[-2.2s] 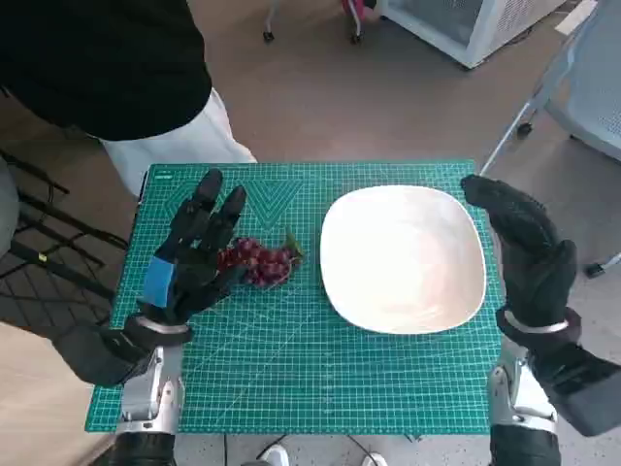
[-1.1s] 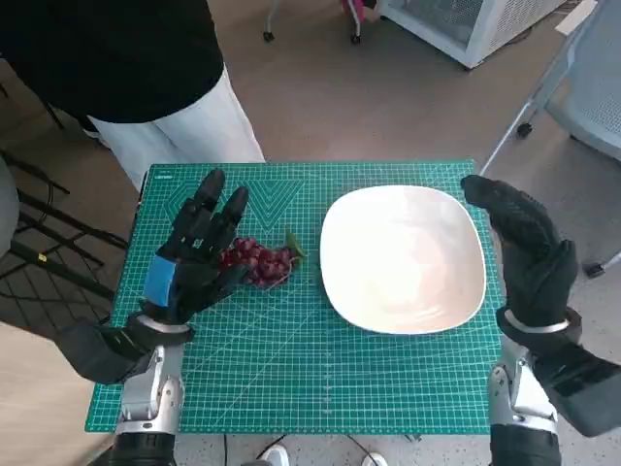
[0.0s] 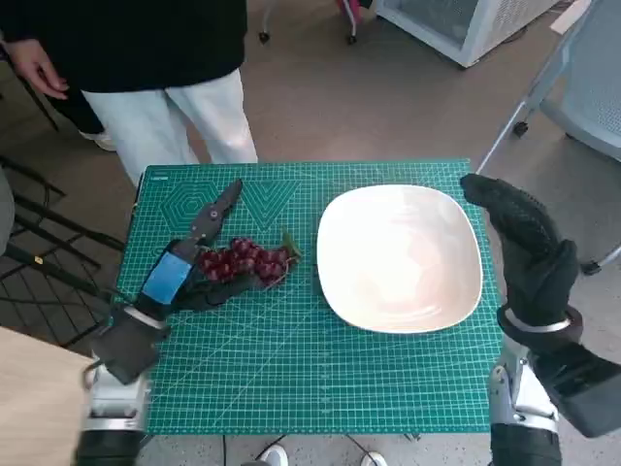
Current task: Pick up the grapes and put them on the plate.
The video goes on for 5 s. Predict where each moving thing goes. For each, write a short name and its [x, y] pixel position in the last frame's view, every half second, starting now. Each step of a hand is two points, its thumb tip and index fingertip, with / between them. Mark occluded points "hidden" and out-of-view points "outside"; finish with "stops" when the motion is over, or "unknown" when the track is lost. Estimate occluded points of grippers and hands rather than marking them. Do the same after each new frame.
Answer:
left black-gloved robot hand: [253, 280]/[239, 183] [252, 288]/[245, 195] [251, 302]/[254, 212] [251, 299]/[261, 214] [252, 294]/[260, 213] [251, 288]/[259, 214] [251, 285]/[261, 219] [252, 281]/[263, 220] [253, 279]/[264, 220] [253, 277]/[266, 221] [251, 272]/[272, 230]

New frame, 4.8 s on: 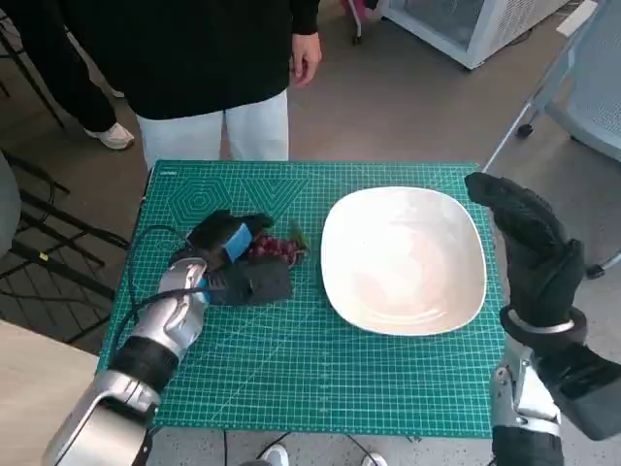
bunch of red grapes: [258, 255] [258, 260] [257, 263] [256, 263] [256, 262] [258, 260] [258, 255] [259, 247] [258, 236] [272, 226] [325, 219]
left black-gloved robot hand: [252, 273]/[271, 223] [248, 271]/[274, 239] [247, 272]/[271, 243] [246, 271]/[270, 242] [245, 271]/[269, 241] [245, 269]/[269, 240] [243, 265]/[267, 234] [241, 261]/[265, 226] [238, 253]/[261, 213] [251, 244]/[274, 202] [303, 233]/[328, 193]
right black-gloved robot hand: [576, 244]/[470, 180] [577, 243]/[470, 179] [576, 245]/[469, 180] [575, 245]/[469, 180] [574, 245]/[469, 180] [573, 245]/[468, 180] [572, 245]/[468, 179] [572, 244]/[467, 179] [571, 242]/[467, 177] [576, 242]/[470, 176] [593, 249]/[483, 176]

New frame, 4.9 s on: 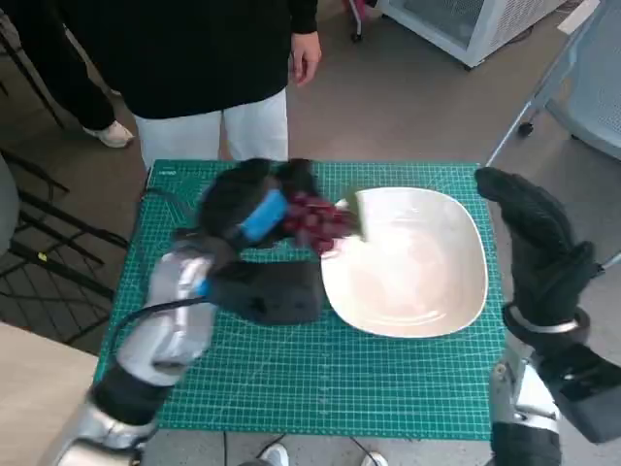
bunch of red grapes: [310, 217] [385, 226] [407, 240] [430, 253] [433, 259] [423, 261] [413, 263] [408, 264] stops
left black-gloved robot hand: [289, 233]/[311, 192] [360, 233]/[392, 197] [383, 244]/[419, 211] [406, 255]/[447, 225] [413, 258]/[457, 221] [408, 256]/[456, 204] [404, 255]/[455, 187] [374, 226]/[405, 141] [310, 208]/[322, 120] [237, 222]/[239, 140] [242, 232]/[226, 143]
right black-gloved robot hand: [588, 247]/[479, 175] [611, 259]/[499, 182] [615, 263]/[509, 184] [619, 267]/[519, 186] [619, 269]/[521, 187] [619, 268]/[516, 187] [619, 267]/[512, 186] [619, 265]/[509, 186] [616, 262]/[504, 183] [607, 257]/[495, 180] [603, 253]/[492, 179]

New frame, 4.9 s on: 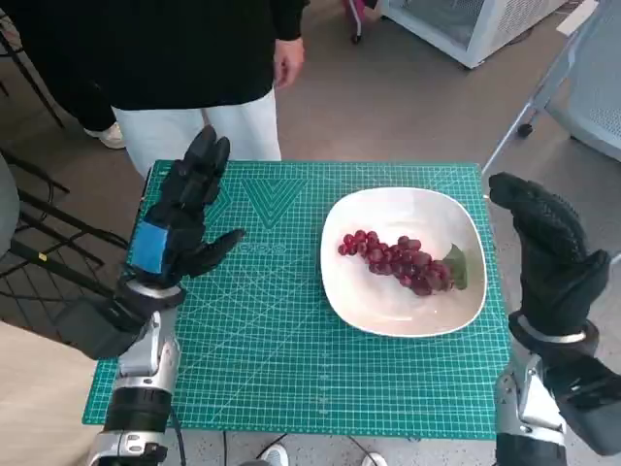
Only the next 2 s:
left black-gloved robot hand: [242, 232]/[226, 141] [243, 234]/[226, 149] [246, 238]/[231, 158] stops
right black-gloved robot hand: [604, 254]/[493, 180] [600, 249]/[489, 179] [598, 246]/[487, 176] stops

